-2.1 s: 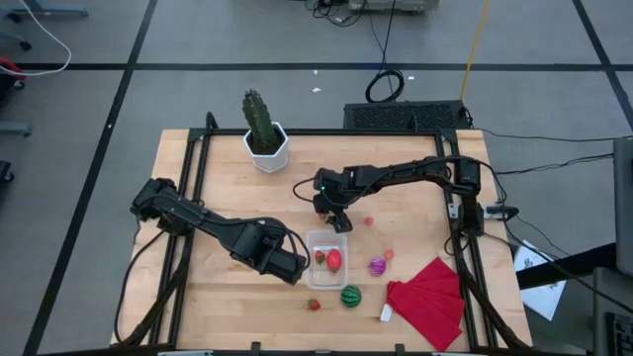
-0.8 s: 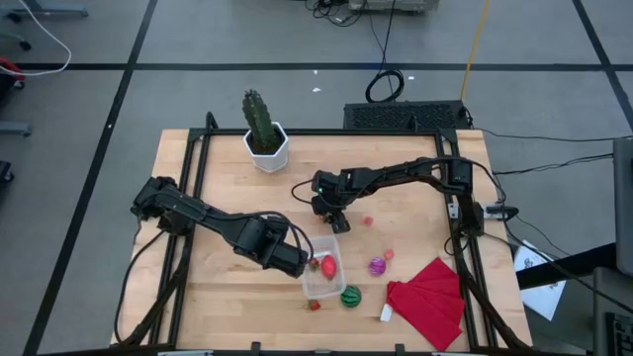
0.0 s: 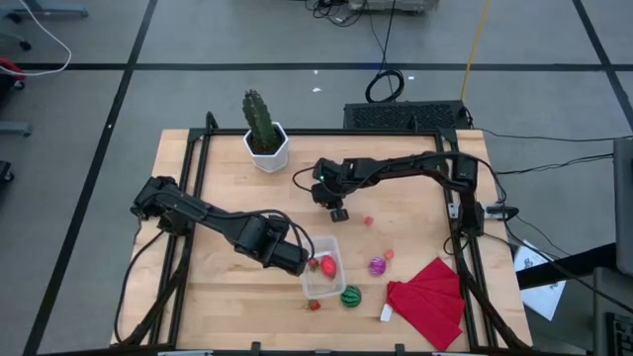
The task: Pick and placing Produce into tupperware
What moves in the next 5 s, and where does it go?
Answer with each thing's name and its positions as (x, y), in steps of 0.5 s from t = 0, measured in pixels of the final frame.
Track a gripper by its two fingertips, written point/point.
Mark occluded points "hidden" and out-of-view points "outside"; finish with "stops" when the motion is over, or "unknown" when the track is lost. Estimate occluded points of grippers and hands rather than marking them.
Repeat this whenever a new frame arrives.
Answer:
small strawberry: hidden hidden hidden (337, 239) hidden hidden hidden (312, 282) stops
robot's left gripper: (271, 253)/(288, 259) (283, 256)/(299, 264) (289, 262)/(306, 269) (274, 267)/(292, 269) (251, 268)/(270, 269) (248, 272)/(267, 272) (245, 276)/(264, 276) (245, 276)/(264, 276) (244, 275)/(263, 276) (246, 277)/(266, 277) (248, 281)/(267, 281)
robot's right gripper: (321, 204)/(320, 199) (327, 194)/(326, 189) (336, 209)/(334, 203) (336, 255)/(332, 248) (325, 273)/(322, 267) (320, 276)/(317, 271) (320, 271)/(316, 262) (317, 265)/(313, 255) (313, 262)/(309, 253) (339, 216)/(338, 206) (370, 223)/(368, 213)

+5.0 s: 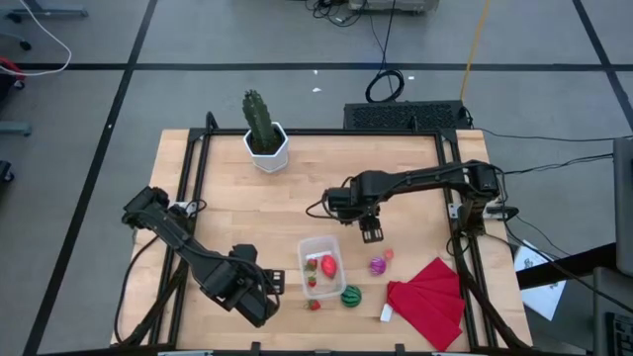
robot's right gripper: (370, 223)/(368, 213) (370, 225)/(368, 217) (374, 229)/(372, 220) (362, 221)/(360, 212) (383, 226)/(382, 217) (383, 234)/(381, 225) (384, 236)/(382, 227) (379, 236)/(378, 227) (380, 233)/(378, 223) stops

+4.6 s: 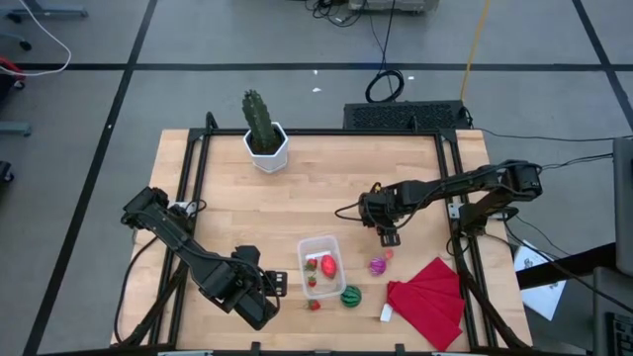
small pink fruit: hidden hidden hidden hidden hidden hidden hidden hidden (327, 269) (321, 284) (316, 288)
robot's left gripper: (253, 281)/(272, 282) (254, 280)/(272, 281) (257, 277)/(276, 278) (257, 276)/(276, 278) (257, 276)/(276, 278) (254, 274)/(273, 275) (243, 270)/(262, 272) (244, 269)/(263, 271) (244, 269)/(263, 271) (244, 268)/(264, 270) (279, 283)/(295, 291)
robot's right gripper: (377, 229)/(376, 217) (377, 230)/(376, 219) (376, 230)/(374, 219) (376, 230)/(374, 222) (375, 229)/(375, 223) (373, 228)/(372, 223) (361, 231)/(360, 226) (332, 261)/(330, 255) (329, 272)/(327, 265) (326, 272)/(323, 262) (353, 235)/(351, 223)

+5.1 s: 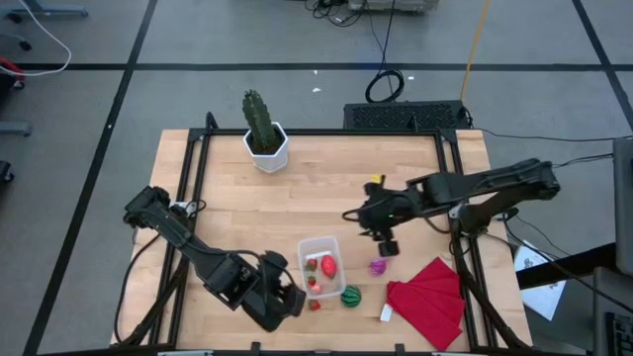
robot's left gripper: (283, 289)/(299, 296) (305, 328)/(321, 330) (307, 316)/(323, 317) (306, 307)/(322, 309) (308, 301)/(324, 303) (307, 305)/(323, 307) (306, 310)/(322, 313) (307, 310)/(323, 312) (316, 306)/(332, 308) (312, 313)/(328, 316) (299, 329)/(316, 331)
robot's right gripper: (360, 234)/(358, 222) (382, 230)/(380, 219) (383, 229)/(381, 219) (383, 229)/(380, 219) (382, 230)/(380, 219) (380, 230)/(377, 219) (379, 230)/(376, 219) (378, 230)/(376, 219) (378, 230)/(376, 219) (378, 230)/(376, 219) (377, 238)/(374, 227)

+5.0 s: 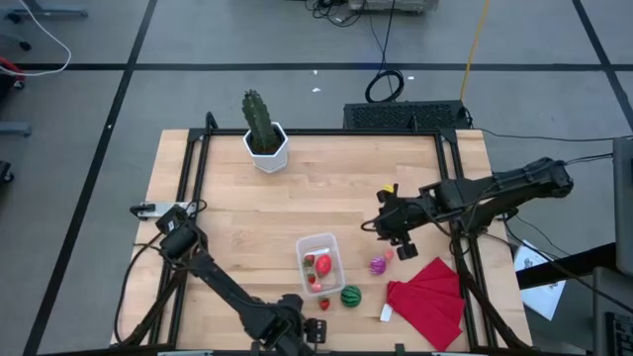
robot's left gripper: (299, 329)/(316, 331) (267, 312)/(285, 312) (283, 309)/(300, 311) (304, 295)/(320, 299) (310, 302)/(326, 305) (314, 302)/(331, 305) (315, 294)/(331, 298) (311, 290)/(328, 293) (305, 288)/(322, 291) stops
robot's right gripper: (377, 238)/(374, 227) (381, 262)/(376, 251) (375, 285)/(369, 274) (375, 276)/(369, 265) (372, 271)/(367, 260) stops

